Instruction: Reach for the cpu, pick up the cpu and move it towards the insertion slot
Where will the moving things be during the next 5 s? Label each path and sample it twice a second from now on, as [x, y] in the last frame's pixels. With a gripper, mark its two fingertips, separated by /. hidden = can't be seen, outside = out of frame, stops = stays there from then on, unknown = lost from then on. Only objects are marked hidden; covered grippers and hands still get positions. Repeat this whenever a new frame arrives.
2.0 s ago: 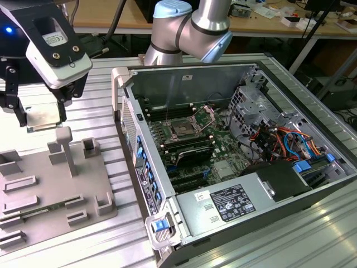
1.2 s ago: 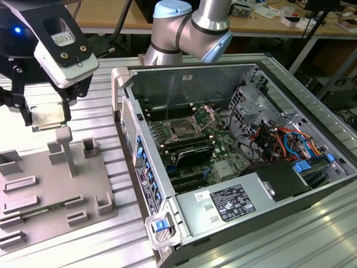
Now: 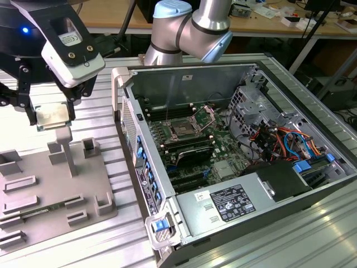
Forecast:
square silver CPU: [52, 116] [54, 116] [56, 116] [58, 115] [60, 115] [67, 114] [75, 113] [83, 112] [90, 112] [97, 111] [102, 110]
gripper: [72, 123]/[40, 129] [73, 123]/[42, 128] [75, 122]/[44, 128] [77, 122]/[46, 128] [78, 122]/[47, 127] [82, 121]/[51, 127] [91, 120]/[62, 125] [100, 118]/[71, 124] [105, 118]/[76, 123] [110, 117]/[82, 122] [116, 116]/[89, 121]

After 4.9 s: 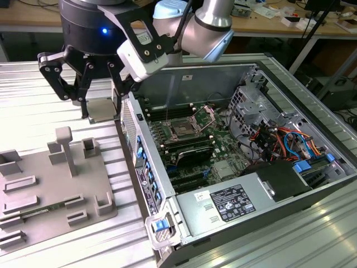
square silver CPU: [102, 111] [106, 110] [110, 109] [112, 109] [115, 109] [119, 108] [122, 108] [125, 107] [128, 107] [131, 107] [134, 107]
gripper: [115, 116]/[88, 121] [119, 115]/[92, 120] [123, 115]/[96, 120] [125, 115]/[98, 119] [128, 114]/[102, 119] [131, 114]/[105, 118] [133, 113]/[108, 118] [137, 113]/[111, 117] [140, 112]/[114, 117] [142, 112]/[117, 116] [145, 111]/[120, 116]

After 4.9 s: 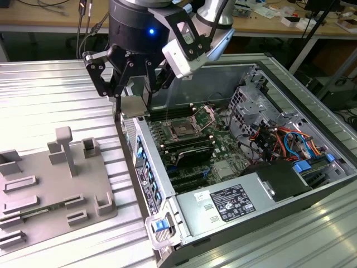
square silver CPU: [133, 107] [136, 106] [138, 106] [141, 105] [143, 105] [146, 104] [148, 104] [149, 104] [154, 103] [159, 103] [164, 102]
gripper: [144, 112]/[119, 116] [147, 111]/[122, 116] [149, 111]/[124, 115] [151, 111]/[127, 115] [153, 110]/[129, 115] [155, 110]/[131, 114] [158, 109]/[134, 114] [159, 109]/[135, 114] [163, 109]/[140, 113] [169, 108]/[147, 112] [174, 107]/[152, 111]

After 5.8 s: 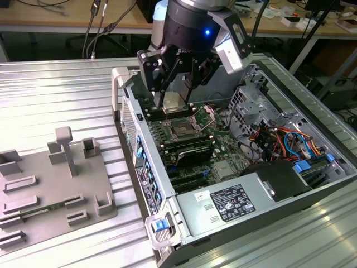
square silver CPU: [173, 102] [179, 99] [183, 97] [185, 95] [187, 94] [189, 93] [192, 93] [194, 92] [197, 91] [201, 91] [204, 91]
gripper: [181, 106]/[159, 110] [187, 104]/[166, 108] [189, 101]/[169, 104] [191, 99]/[171, 102] [193, 98]/[173, 102] [195, 98]/[176, 101] [198, 97]/[179, 100] [200, 96]/[181, 100] [203, 96]/[184, 99] [206, 95]/[187, 99] [209, 95]/[191, 98]

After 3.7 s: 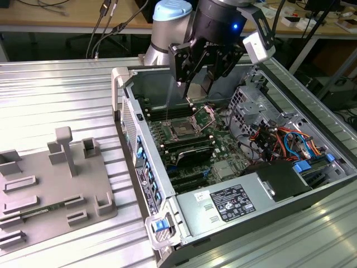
square silver CPU: [195, 92] [199, 91] [202, 91] [206, 91] [209, 91] [211, 89] [211, 87] [211, 85] [212, 83] [210, 80] [209, 76]
gripper: [201, 96]/[182, 99] [204, 96]/[185, 99] [207, 95]/[189, 98] [211, 95]/[193, 98] [214, 94]/[196, 97] [217, 94]/[199, 97] [221, 93]/[203, 96] [220, 89]/[203, 92] [217, 86]/[200, 88] [215, 83]/[198, 85] [213, 79]/[196, 81]

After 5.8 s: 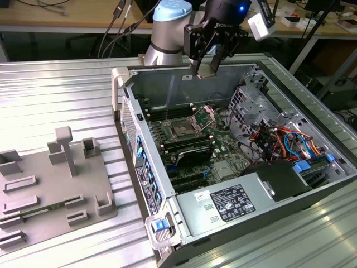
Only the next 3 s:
gripper: [210, 75]/[193, 77] [212, 72]/[196, 74] [212, 70]/[196, 72] stops

